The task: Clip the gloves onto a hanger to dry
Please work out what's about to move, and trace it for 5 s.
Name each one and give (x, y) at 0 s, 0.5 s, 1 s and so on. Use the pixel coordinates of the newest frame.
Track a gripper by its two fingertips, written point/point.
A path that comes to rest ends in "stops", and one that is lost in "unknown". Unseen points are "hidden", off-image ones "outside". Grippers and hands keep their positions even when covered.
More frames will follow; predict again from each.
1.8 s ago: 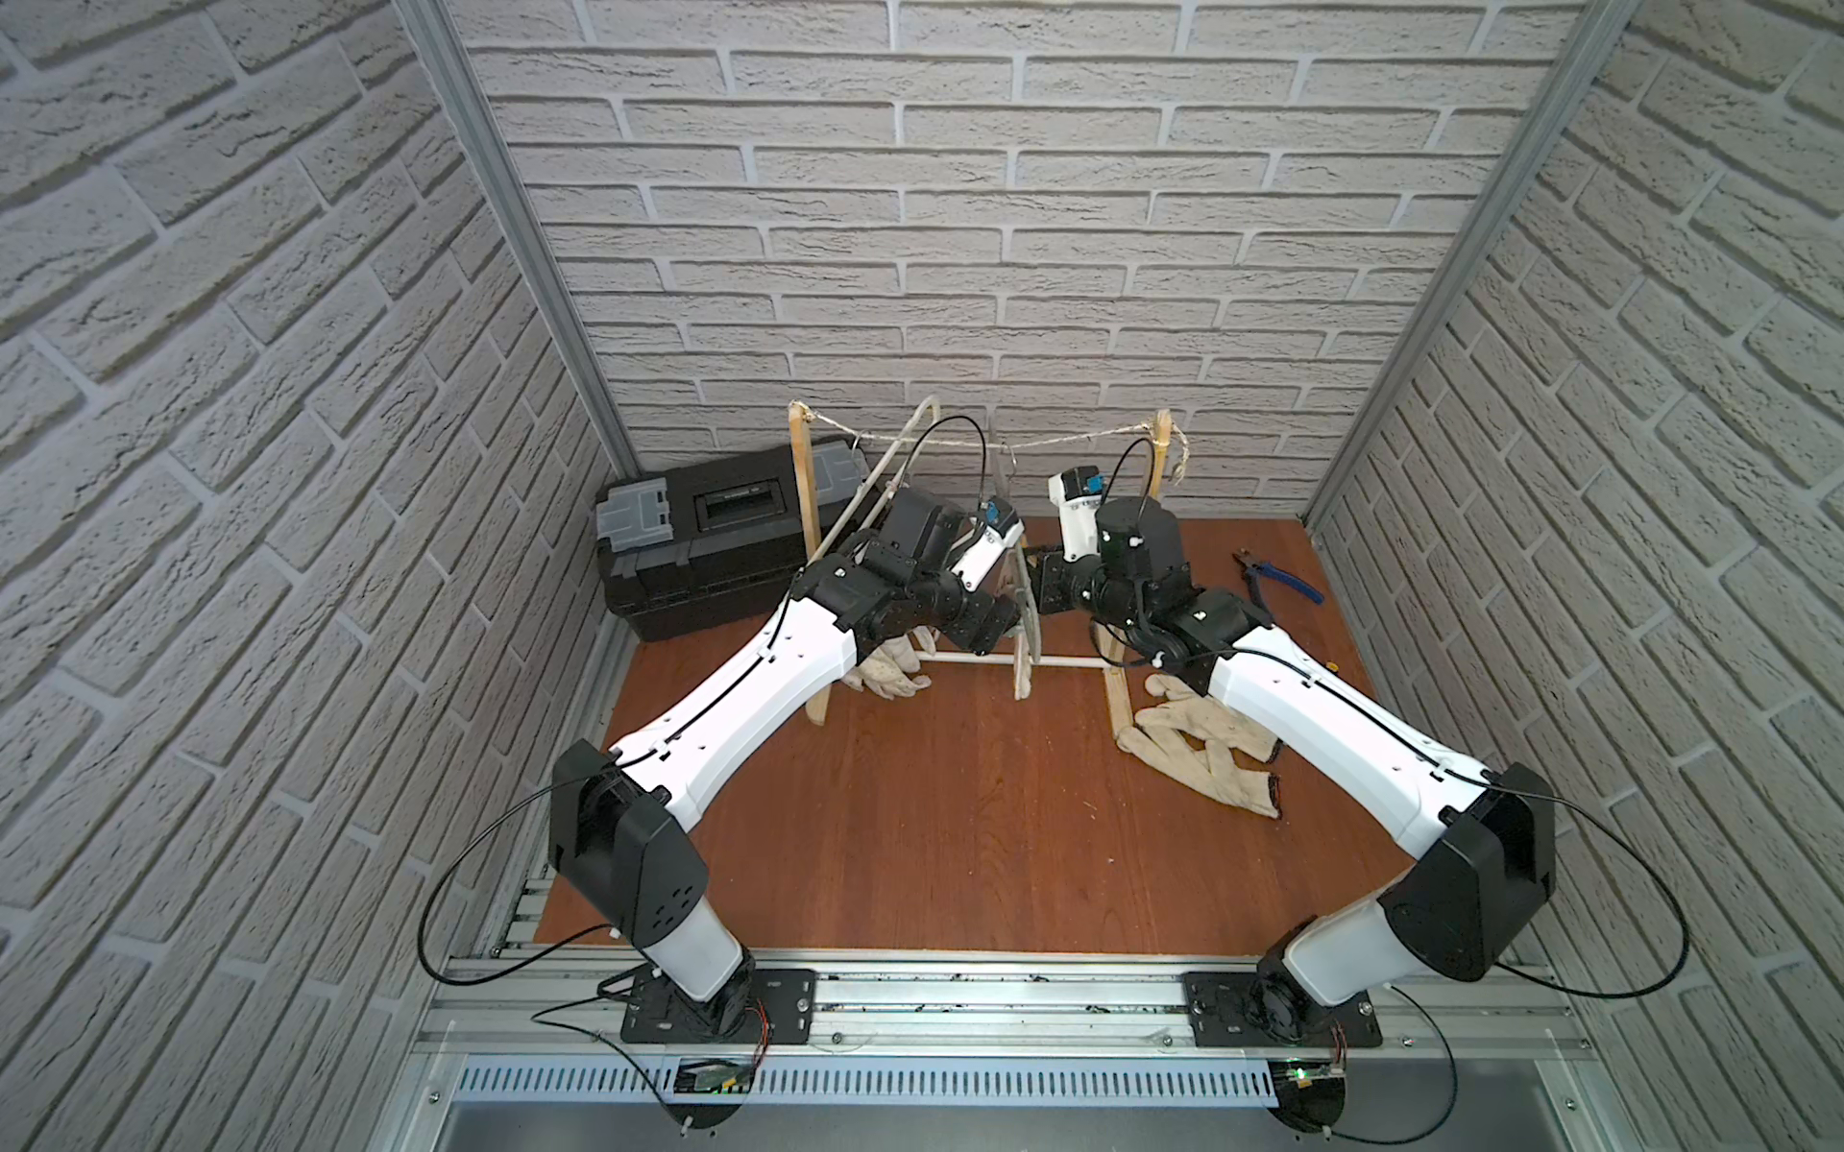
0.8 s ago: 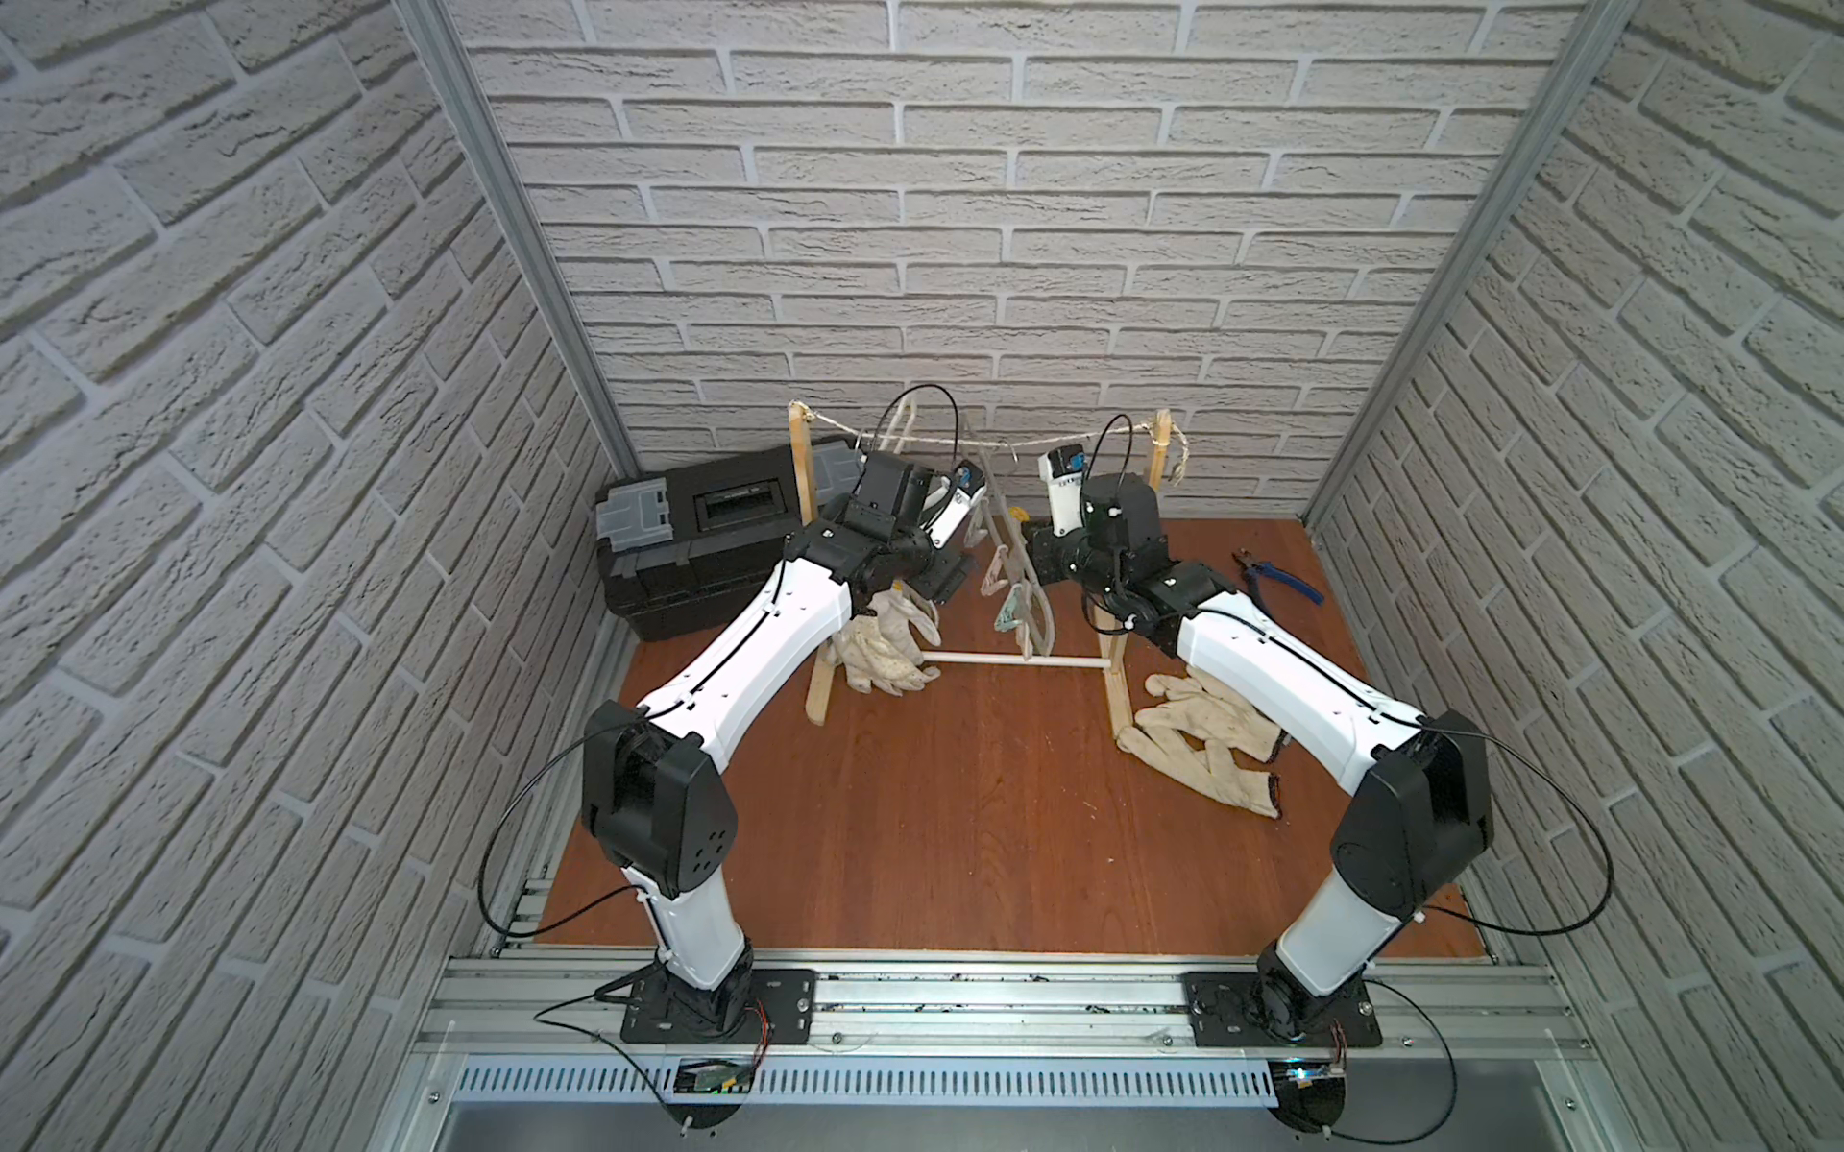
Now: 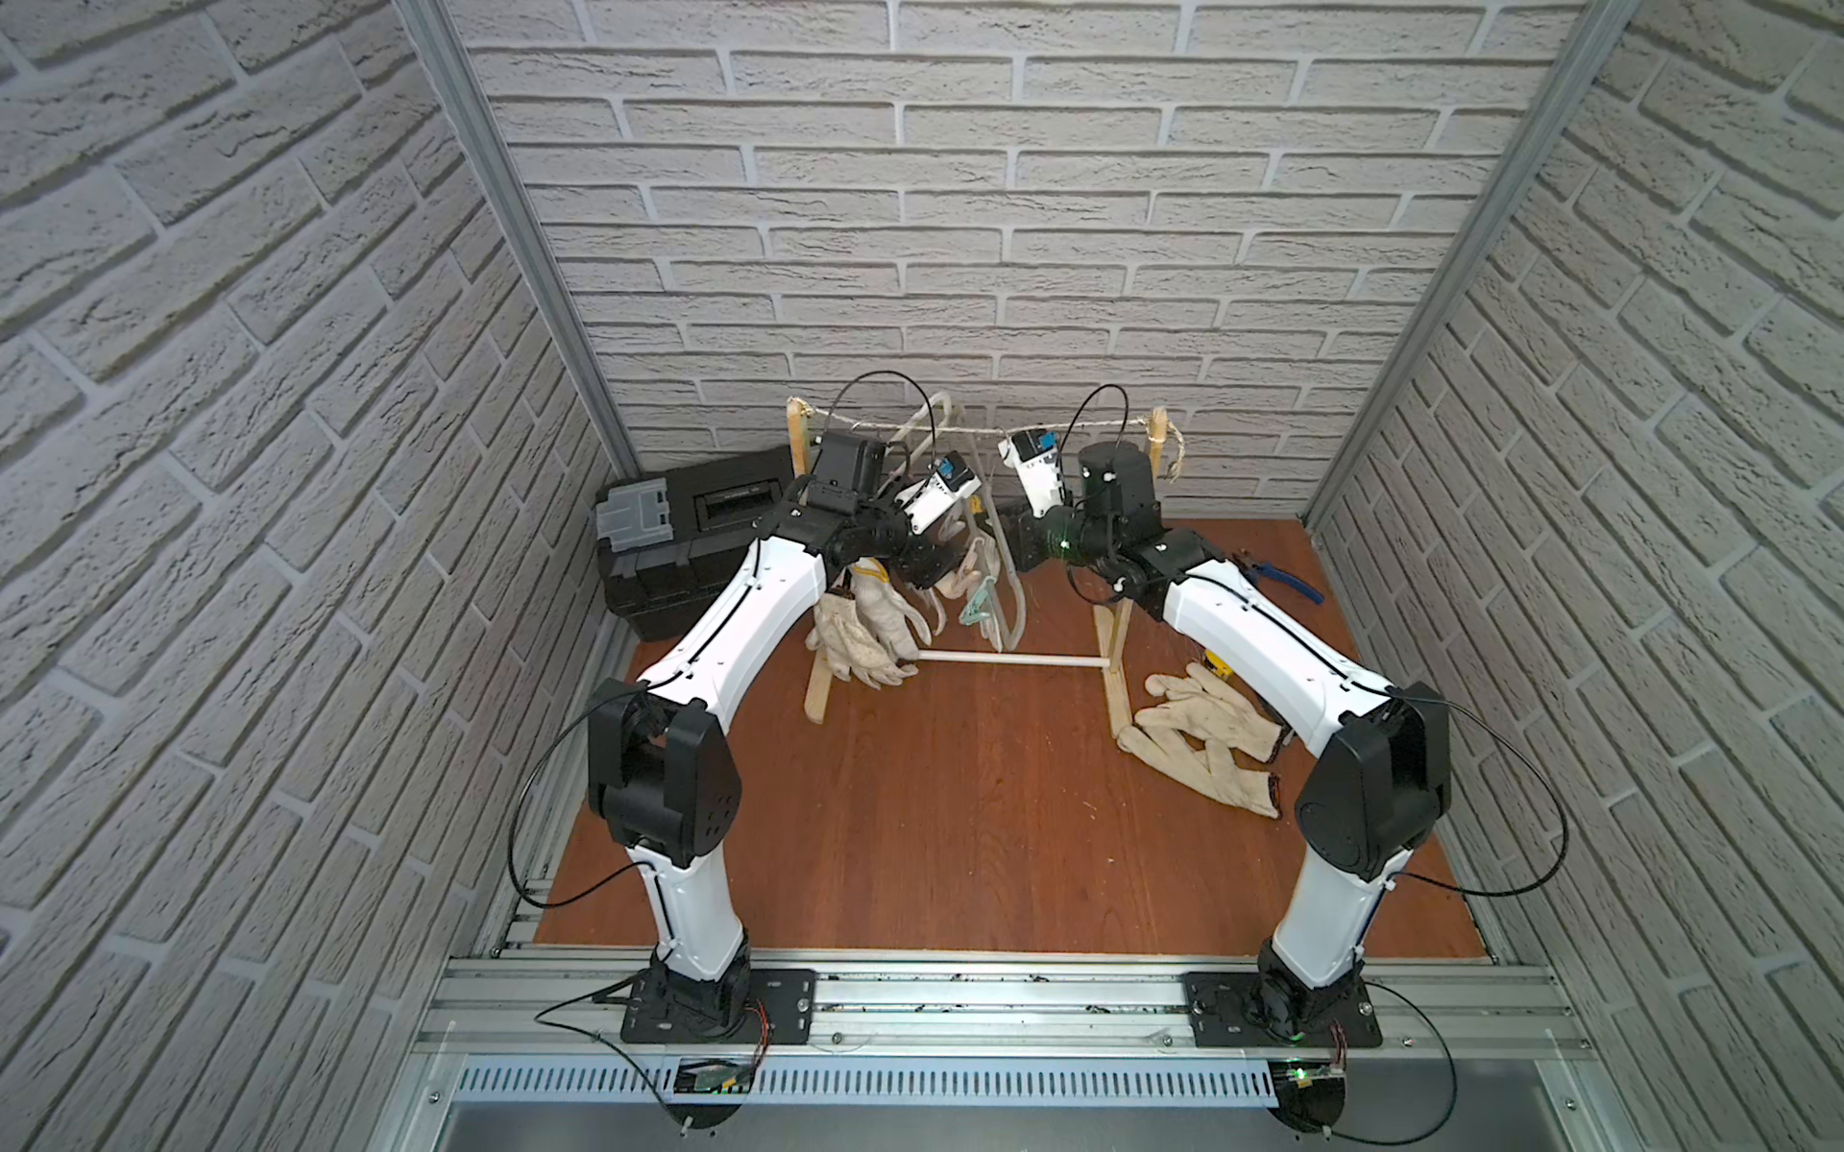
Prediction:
cream work glove with yellow cuff: (974, 573) (968, 585) (980, 594) (985, 602) (993, 615) (995, 644) (993, 663) (993, 658) (998, 650) stops
robot's left gripper: (939, 511)/(969, 555) (952, 517)/(972, 553) (956, 533)/(969, 557) (960, 535)/(971, 551) (963, 539)/(967, 545) (970, 544)/(975, 549) (987, 558)/(991, 563) stops
robot's right gripper: (978, 518)/(980, 517) (974, 530)/(975, 530) (980, 533)/(981, 533) (978, 538)/(979, 538) (984, 554)/(984, 553) (998, 610)/(999, 609) (981, 614)/(982, 613) (984, 605)/(984, 605) (992, 599)/(993, 598) stops

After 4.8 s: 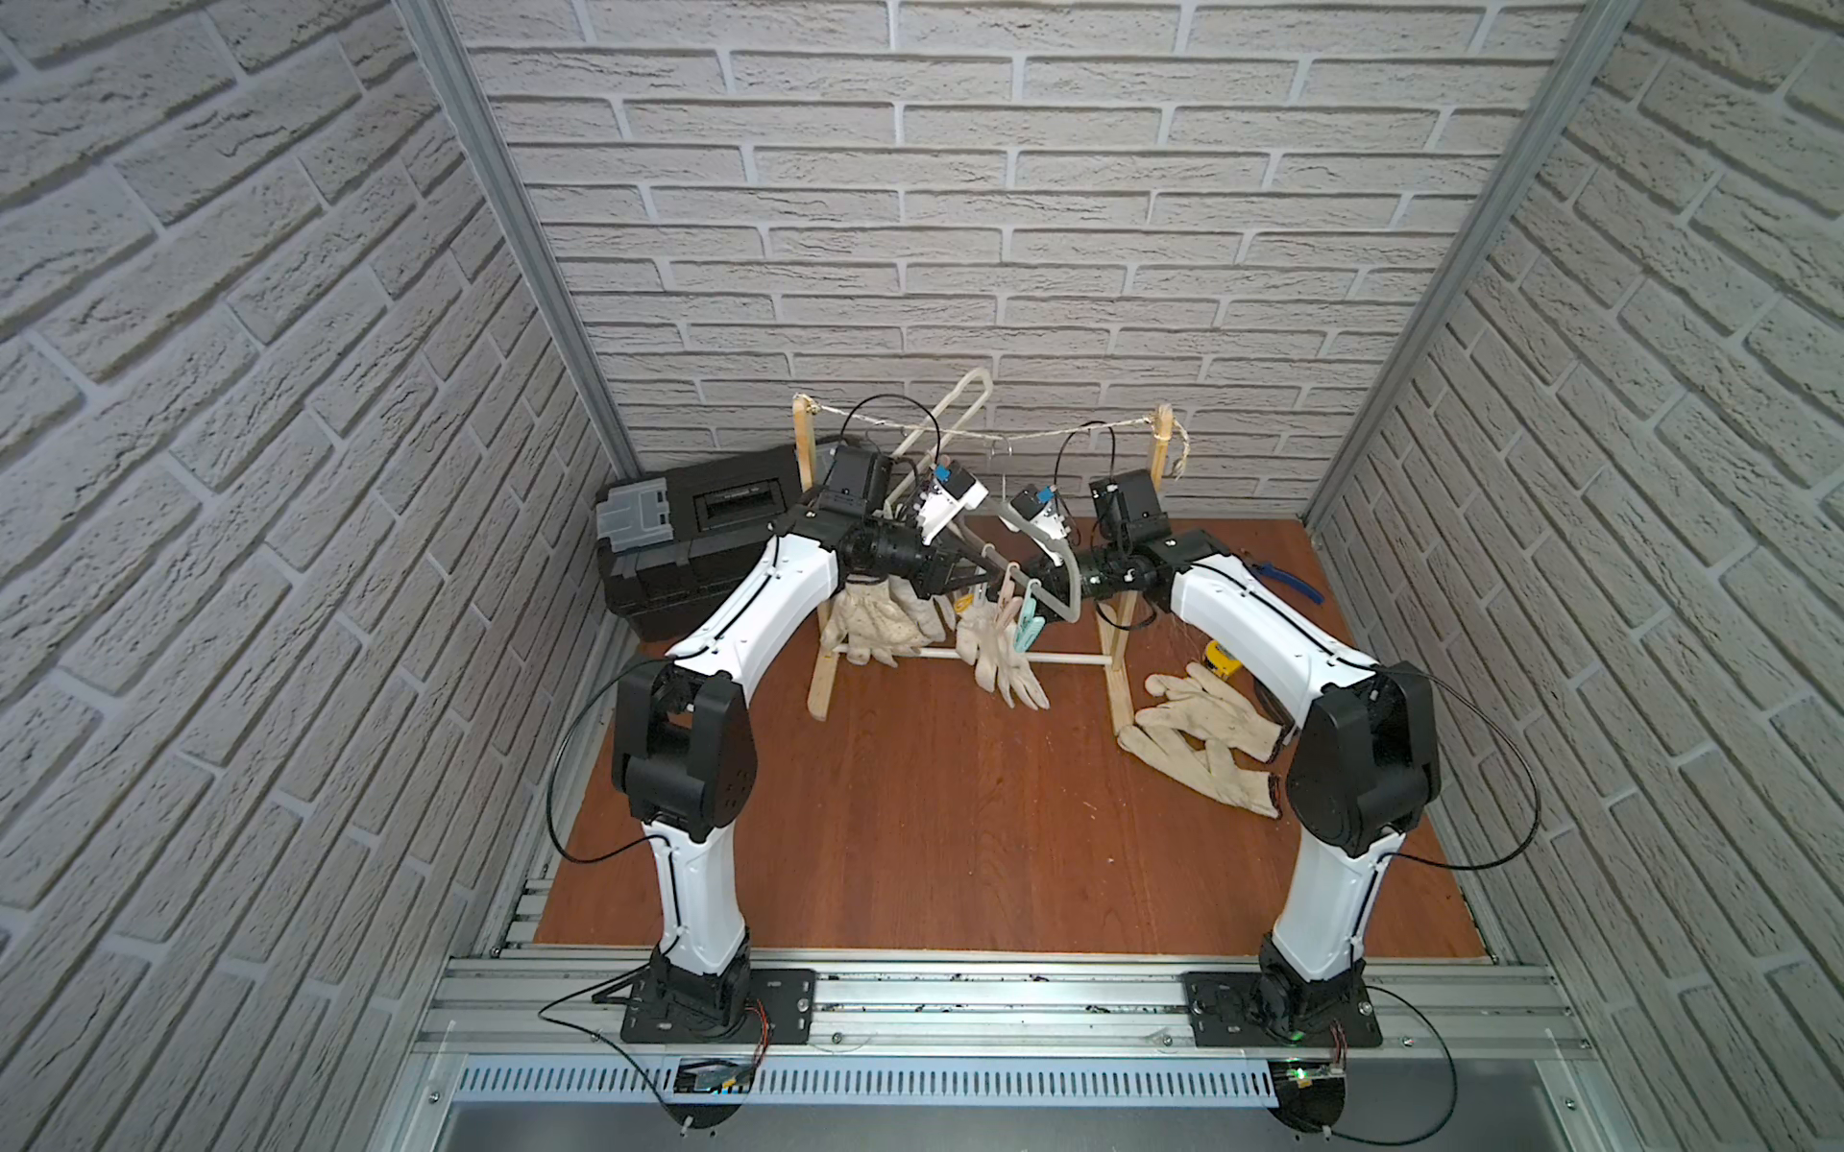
cream work glove with yellow cuff: (1000, 645) (1001, 639) (1003, 627) (1007, 601) (1000, 577) stops
cream work glove: (1199, 766) (1199, 766) (1199, 766) (1199, 766) (1199, 766) (1199, 766) (1199, 766) (1190, 763) (1170, 755) (1078, 780) (1066, 763)
robot's left gripper: (993, 569)/(997, 575) (995, 564)/(1000, 571) (990, 556)/(1004, 575) (971, 549)/(995, 576) (973, 563)/(1001, 593) (953, 608)/(987, 642) (967, 654)/(1011, 694) (967, 673)/(1014, 713) (971, 679)/(1017, 718) (1015, 728)/(1058, 779) (1030, 740)/(1058, 778)
robot's right gripper: (992, 592)/(992, 591) (993, 590)/(993, 589) (995, 579)/(997, 578) (1014, 582)/(1038, 564) (1035, 595)/(1065, 575) (1122, 701)/(1160, 694) (1202, 728)/(1248, 742) (1198, 764)/(1226, 774) (1160, 738)/(1162, 739) (1069, 736)/(1071, 737) (1049, 719)/(1051, 721)

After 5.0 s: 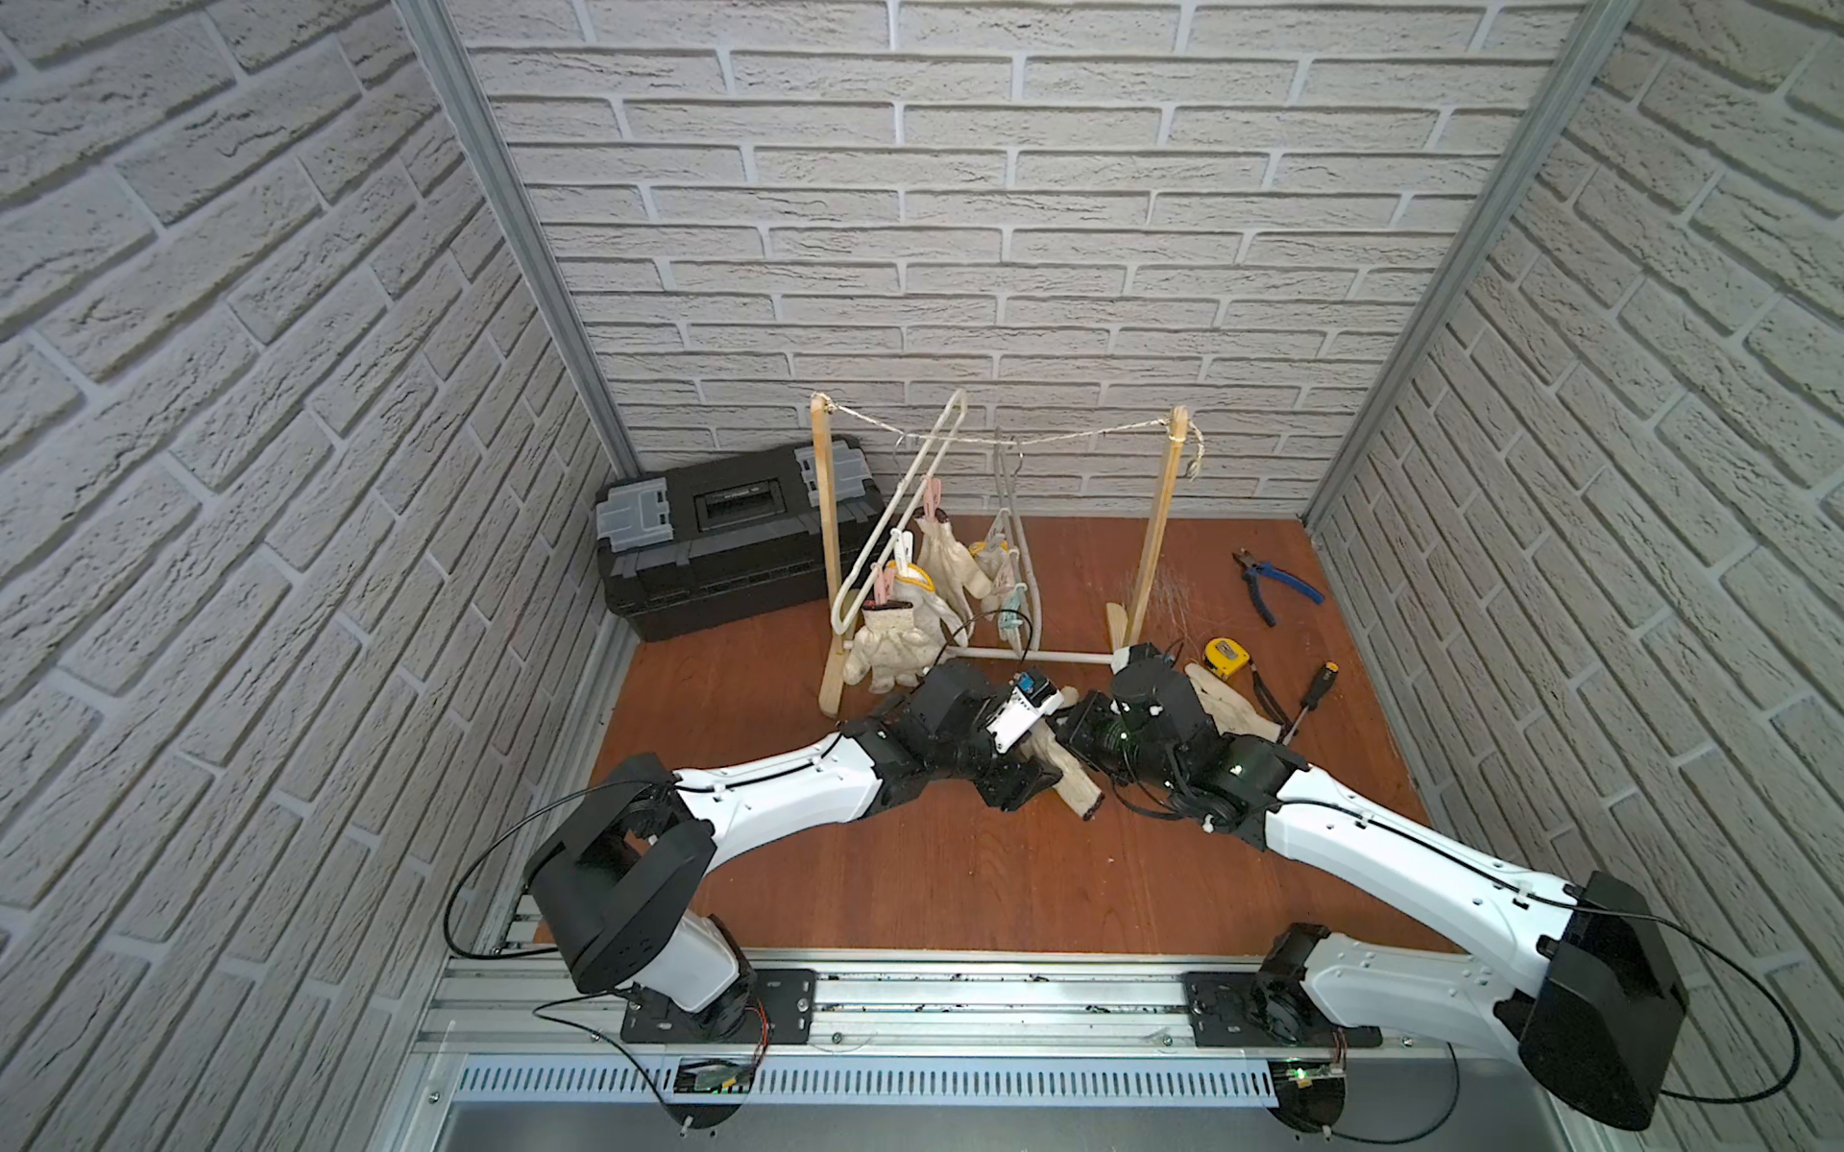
cream work glove: (1066, 763) (1059, 761) (1053, 751) (1054, 735) (1057, 722) (1064, 717) (1065, 718) (1062, 724) (1057, 734) (1077, 753) (1096, 771)
robot's left gripper: (1030, 740)/(1058, 778) (1037, 746)/(1055, 773) (1016, 733)/(1053, 778) (1017, 765)/(1060, 798) (1046, 739)/(1077, 758) (1064, 727)/(1085, 744) (1066, 725)/(1081, 738) (1055, 733)/(1056, 734) (1039, 755)/(1061, 772) (1003, 764)/(1037, 790) (983, 763)/(1019, 790)
robot's right gripper: (1049, 719)/(1051, 721) (1043, 720)/(1045, 722) (1050, 715)/(1052, 717) (1058, 697)/(1060, 699) (1058, 687)/(1059, 689) (1058, 679)/(1059, 681) (1058, 684)/(1059, 686) (1059, 687)/(1060, 689) (1072, 696)/(1073, 698) (1105, 751)/(1112, 757) (1148, 784)/(1190, 806)

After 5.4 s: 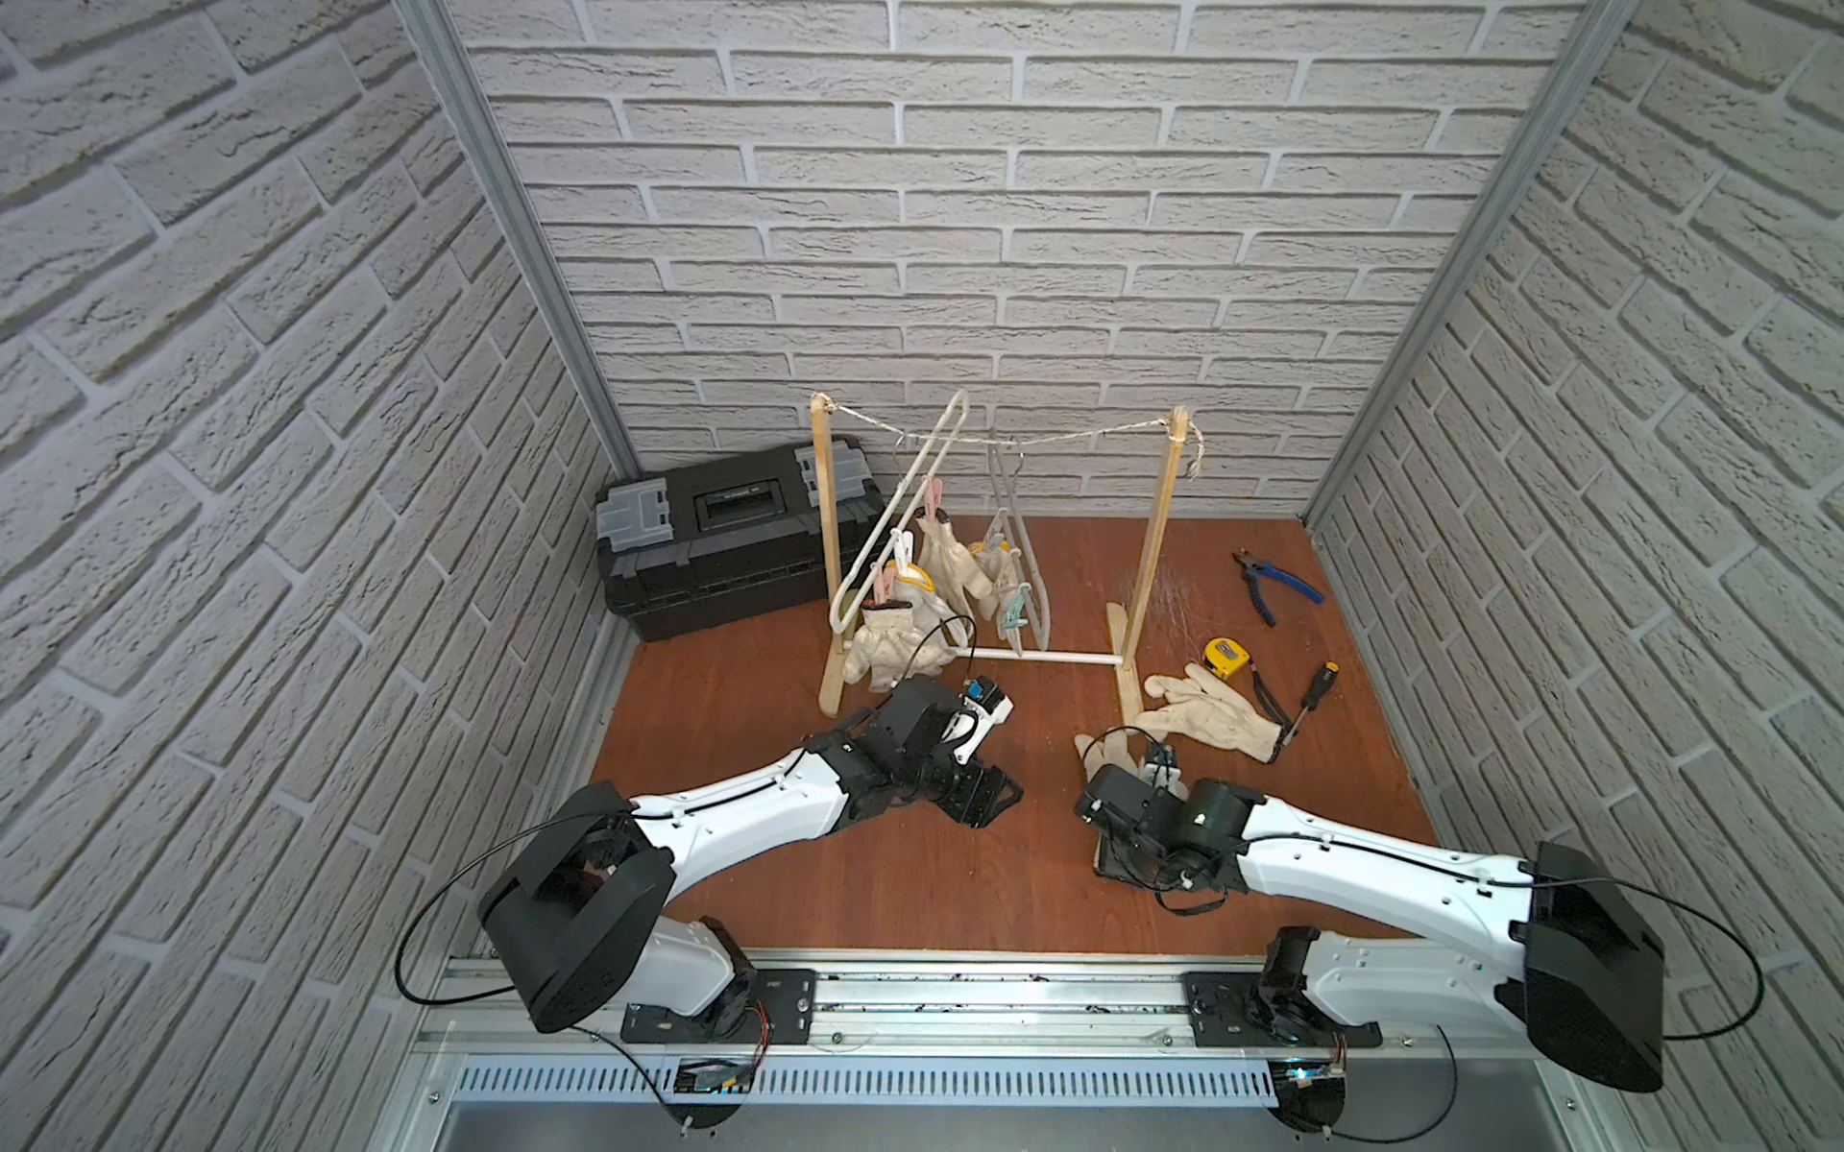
cream work glove: (1112, 786) (1110, 789) (1080, 776) (1049, 767) (1036, 762) (1022, 757) (1007, 760) (989, 775) (1002, 766) (1006, 761) (1022, 738)
robot's left gripper: (981, 768)/(1018, 795) (982, 771)/(1019, 798) (1006, 782)/(1033, 826) (989, 733)/(1012, 789) (1005, 746)/(1018, 807) (1013, 751)/(1019, 792) (1009, 761)/(1009, 764) (979, 726)/(979, 729) (985, 727)/(986, 730) (987, 729)/(988, 731) (961, 669)/(986, 699)
robot's right gripper: (1111, 845)/(1158, 855) (1111, 864)/(1126, 867) (1057, 804)/(1062, 805) (1036, 799)/(1041, 799) (1049, 766)/(1053, 768) (1033, 759)/(1037, 761) (1022, 756)/(1026, 759) (1015, 735)/(1041, 743) (1003, 774)/(1024, 735) (1008, 726)/(1016, 715) (1055, 708)/(1057, 707)

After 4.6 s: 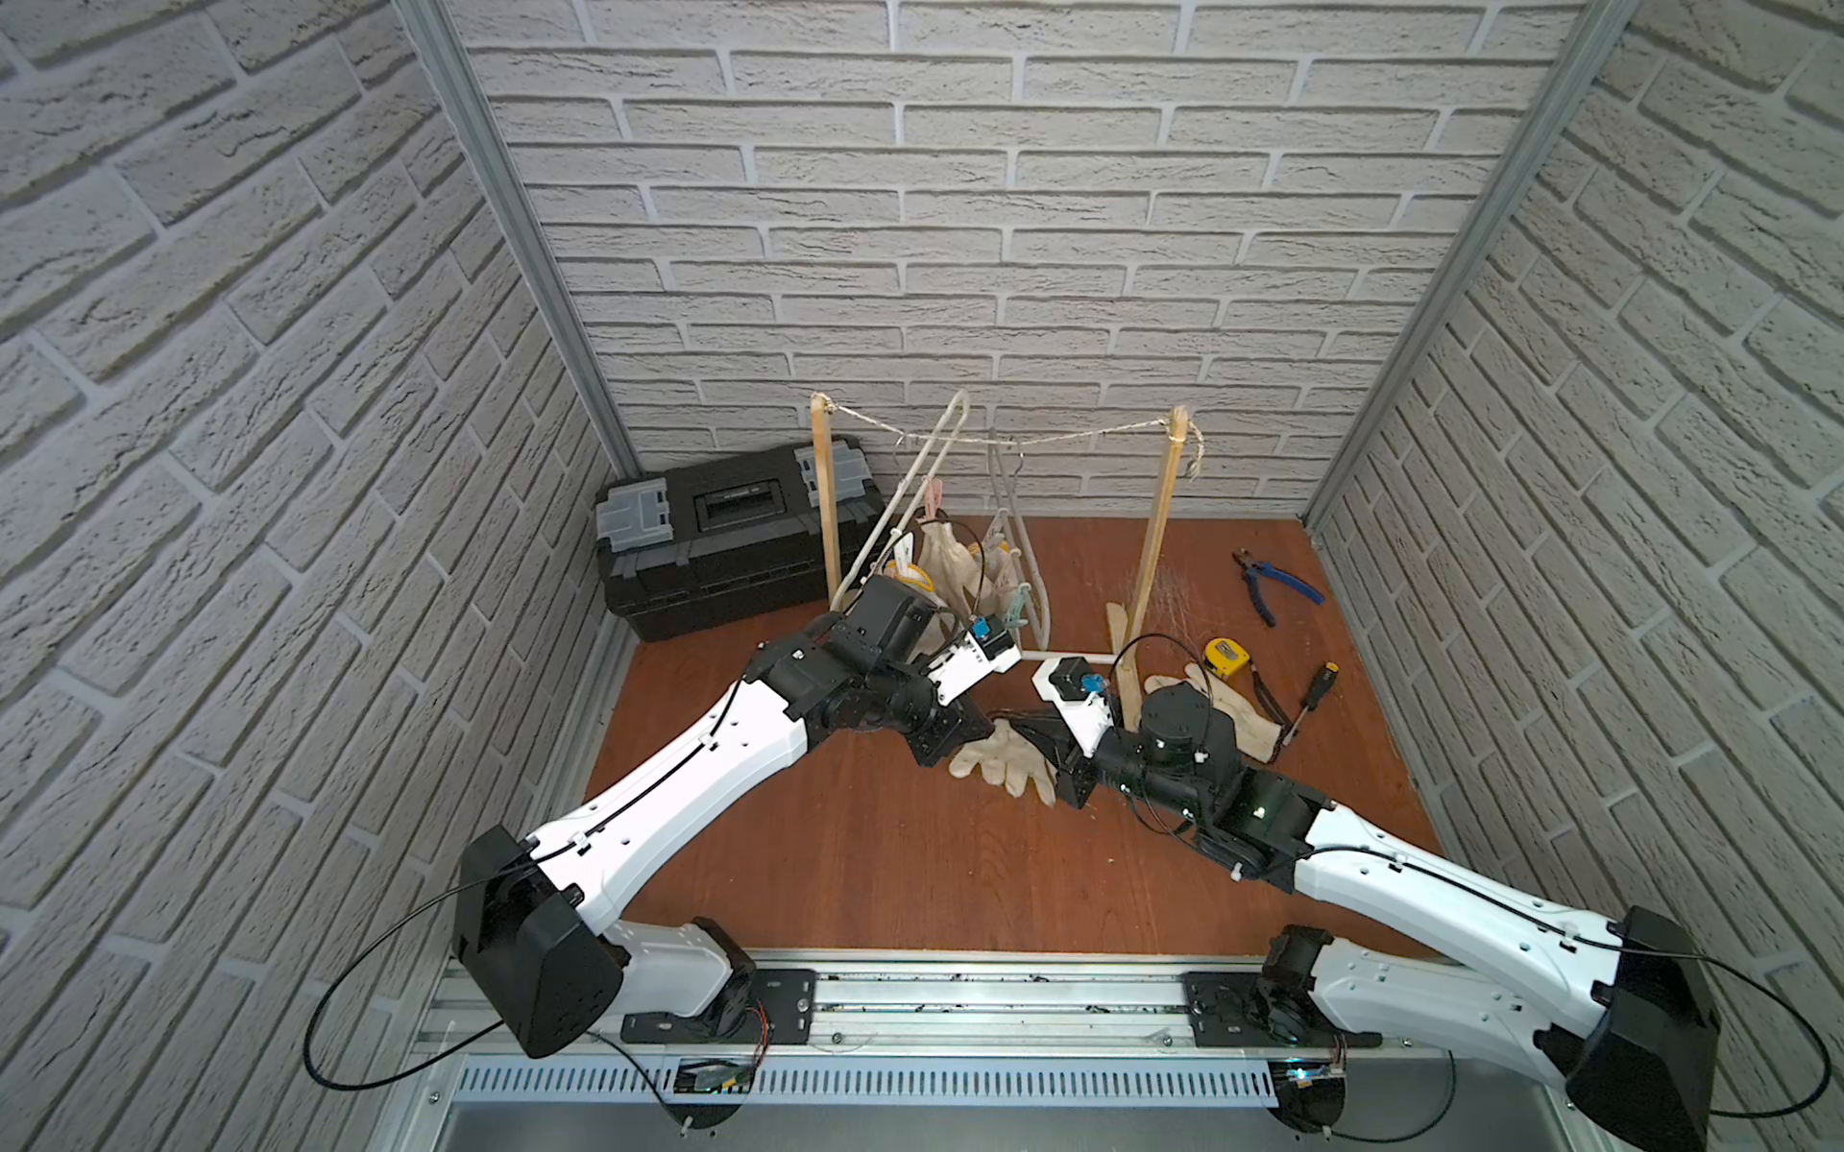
cream work glove: (1006, 760) (1026, 733) (1047, 705) (1055, 683) (1057, 685) (1057, 688) (1029, 685) (1020, 677) (1020, 680) (1028, 683) (1038, 683)
robot's left gripper: (986, 727)/(989, 732) (952, 645)/(979, 676) (962, 571)/(989, 607) (994, 553)/(1013, 597) (1015, 561)/(1026, 594) (1019, 568)/(1023, 579) (1026, 574)/(1030, 584) stops
robot's right gripper: (1011, 722)/(1012, 720) (1073, 702)/(1074, 701) (1061, 646)/(1062, 645) (1049, 623)/(1050, 622) (1051, 627)/(1052, 627) (1050, 631)/(1051, 630) (1023, 632)/(1024, 631) stops

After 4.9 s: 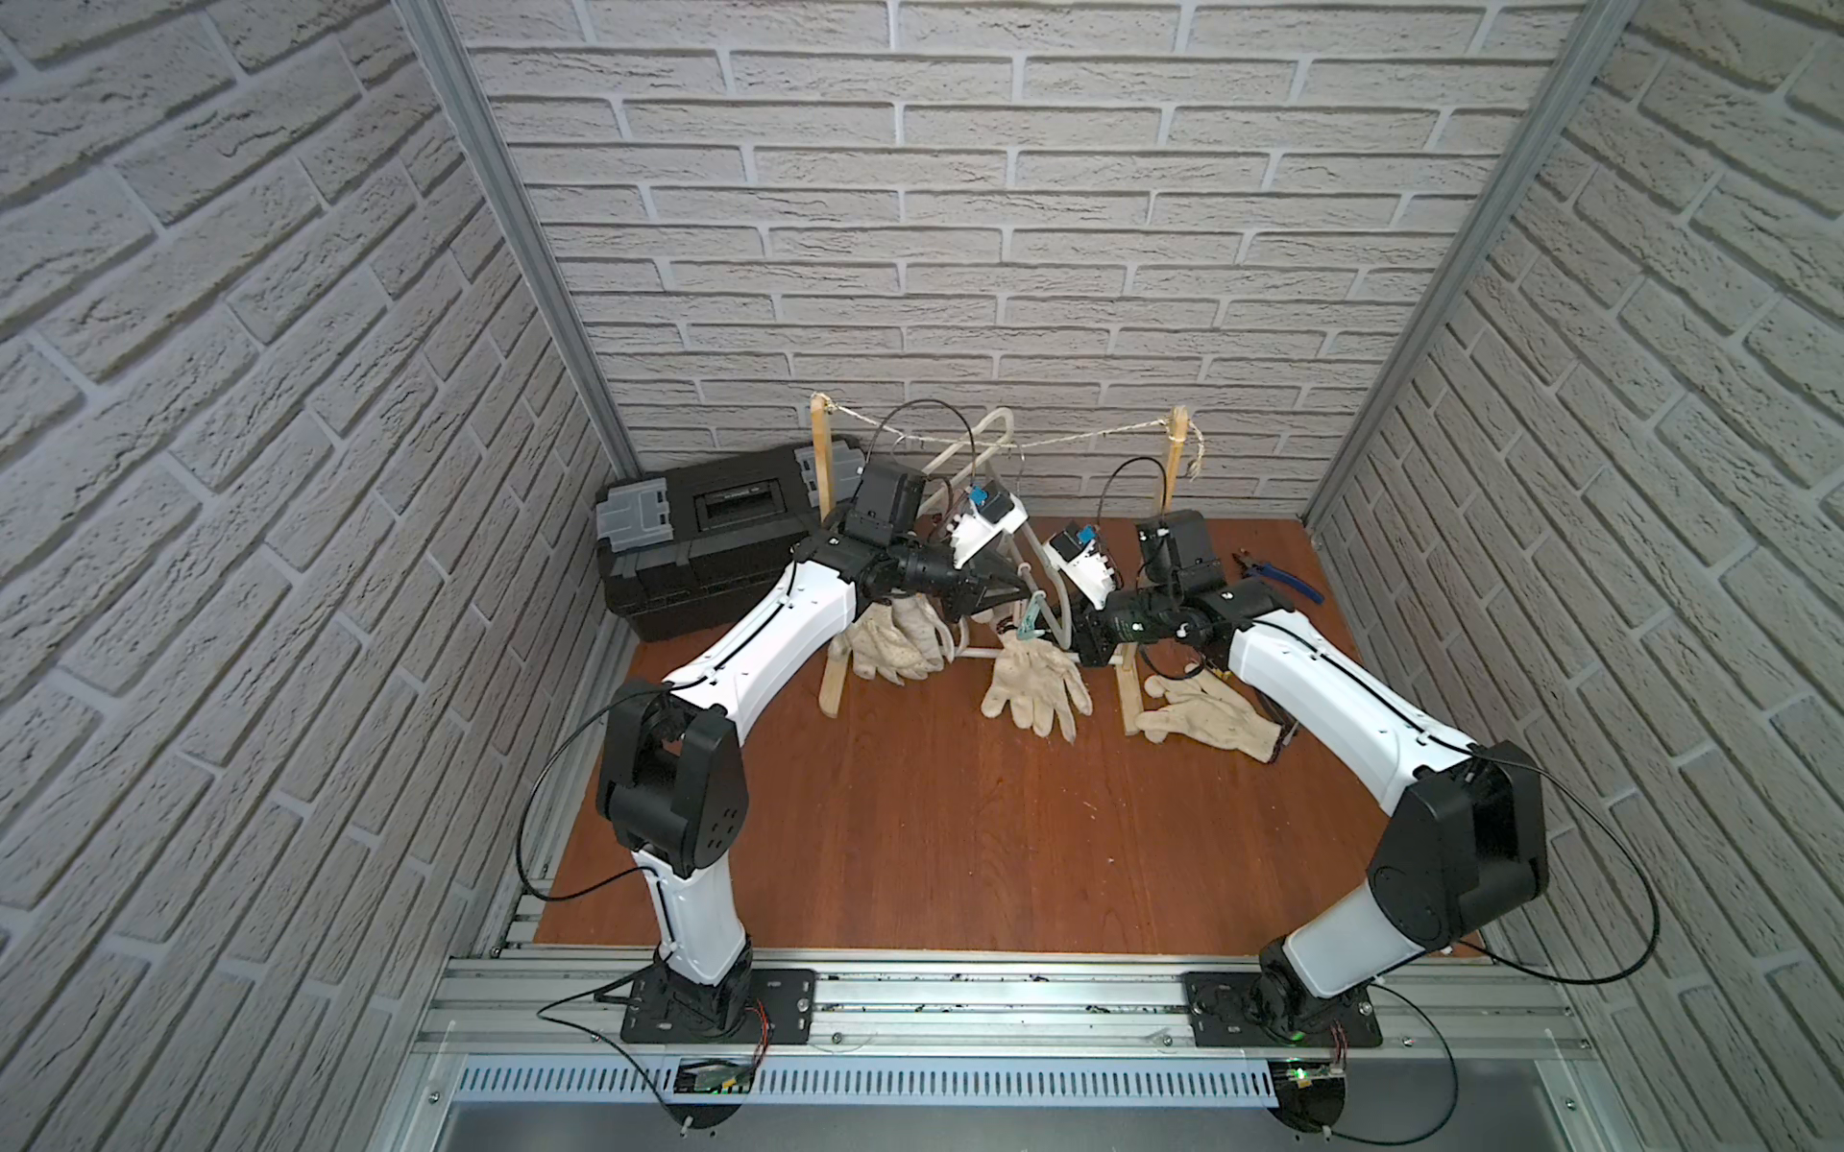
cream work glove: (1037, 683) (1043, 685) (1037, 680) (1034, 675) (1032, 671) (1012, 645) stops
cream work glove: (1210, 717) (1210, 717) (1210, 717) (1210, 717) (1210, 717) (1210, 717) (1210, 717) (1210, 717) (1210, 715) (1210, 711) (1202, 680)
robot's left gripper: (1026, 582)/(1030, 591) (1028, 582)/(1031, 592) (1022, 583)/(1026, 593) (1023, 584)/(1027, 595) (1021, 575)/(1030, 597) (997, 567)/(1017, 601) (979, 621)/(1006, 657) (997, 685)/(1032, 729) (994, 682)/(1031, 726) (992, 681)/(1029, 724) (972, 678)/(1007, 716)
robot's right gripper: (1033, 627)/(1034, 626) (1038, 631)/(1038, 630) (1034, 626)/(1035, 625) (1032, 619)/(1032, 618) (1029, 614)/(1031, 612) (1040, 638)/(1056, 622) (1161, 692)/(1206, 695) (1241, 745)/(1287, 775) (1248, 743)/(1283, 772) (1267, 745)/(1272, 750) (1250, 686)/(1252, 686)

